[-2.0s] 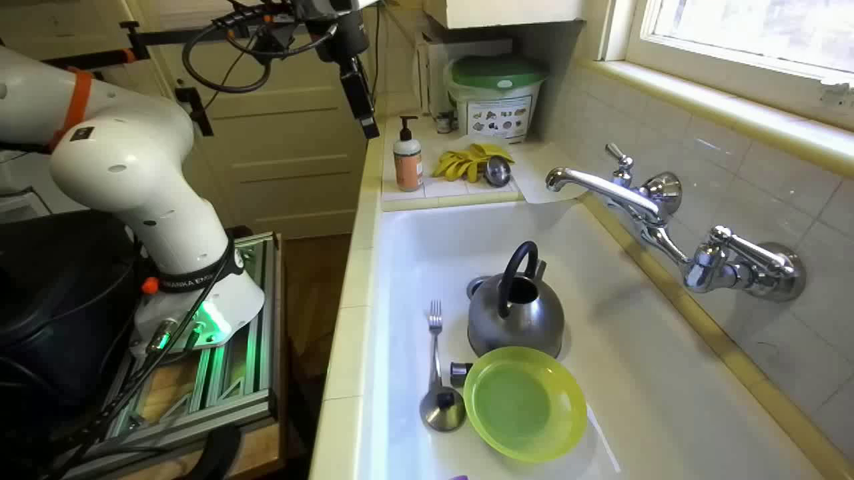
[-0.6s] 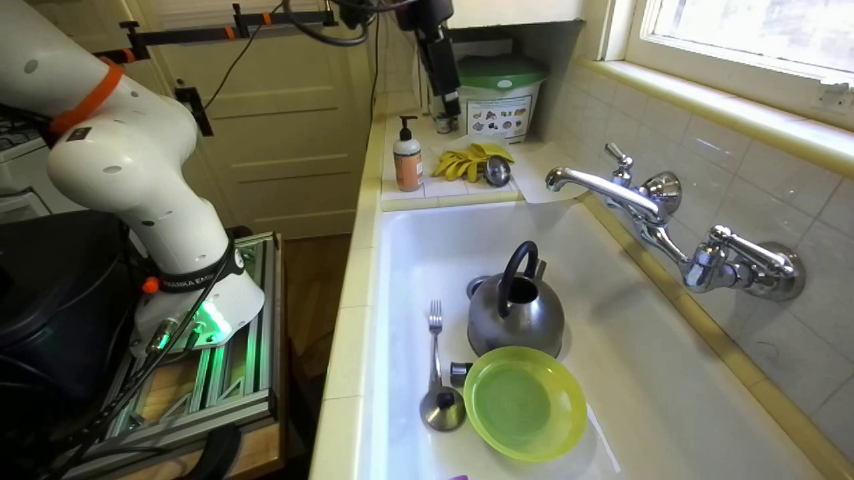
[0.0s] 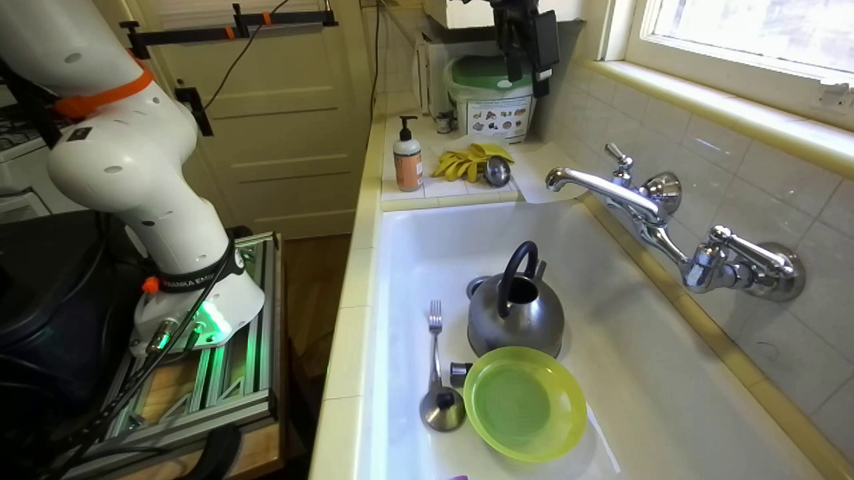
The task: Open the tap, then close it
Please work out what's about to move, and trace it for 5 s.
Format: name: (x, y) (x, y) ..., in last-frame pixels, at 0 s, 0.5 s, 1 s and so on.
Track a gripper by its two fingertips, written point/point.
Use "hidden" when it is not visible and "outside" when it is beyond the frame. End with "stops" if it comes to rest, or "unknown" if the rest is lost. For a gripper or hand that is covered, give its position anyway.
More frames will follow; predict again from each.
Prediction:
gripper: (541, 97)/(516, 83) (550, 93)/(523, 80) (595, 103)/(564, 93) (613, 113)/(602, 110) (622, 128)/(622, 128) (619, 137)/(618, 137) (621, 141)/(621, 140) (619, 141)/(619, 141) (627, 142)/(626, 142) (622, 148)/(622, 147) (621, 147)/(621, 147)

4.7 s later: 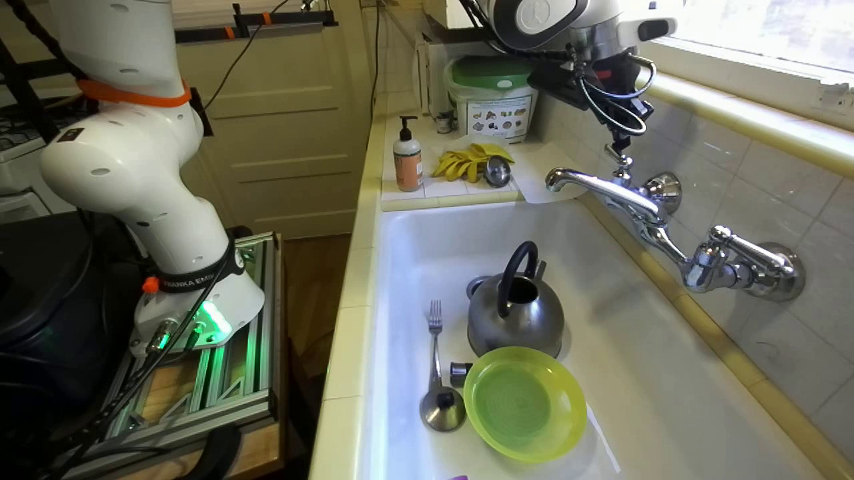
gripper: (622, 147)/(622, 147) (619, 147)/(618, 147) (613, 148)/(613, 147) (617, 133)/(616, 133) (577, 126)/(577, 126) (571, 139)/(570, 139) (574, 145)/(573, 145) (568, 147)/(568, 147) (550, 142)/(540, 139) (630, 77)/(595, 69) (642, 83)/(604, 72)

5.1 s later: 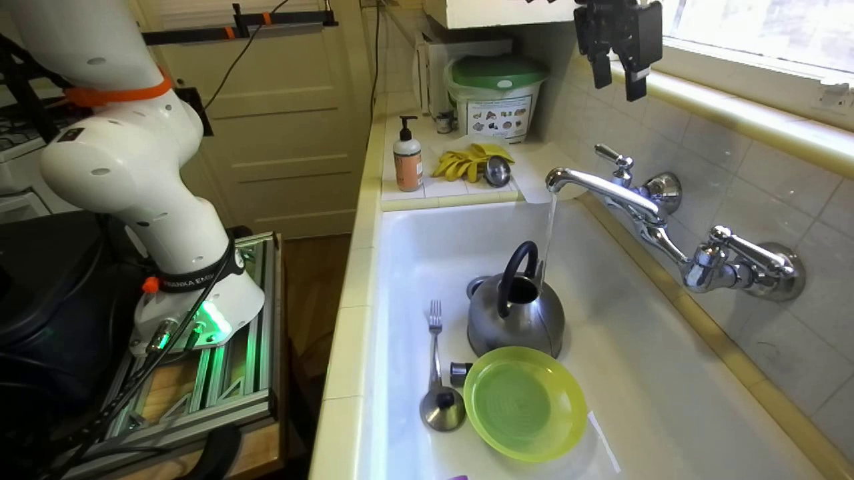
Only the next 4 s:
gripper: (636, 100)/(604, 89) (602, 140)/(592, 136) (591, 156)/(590, 155) (595, 158)/(595, 158) (601, 157)/(601, 157) (601, 157)/(601, 157) (572, 156)/(572, 156) (529, 126)/(516, 119) (500, 103)/(478, 88)

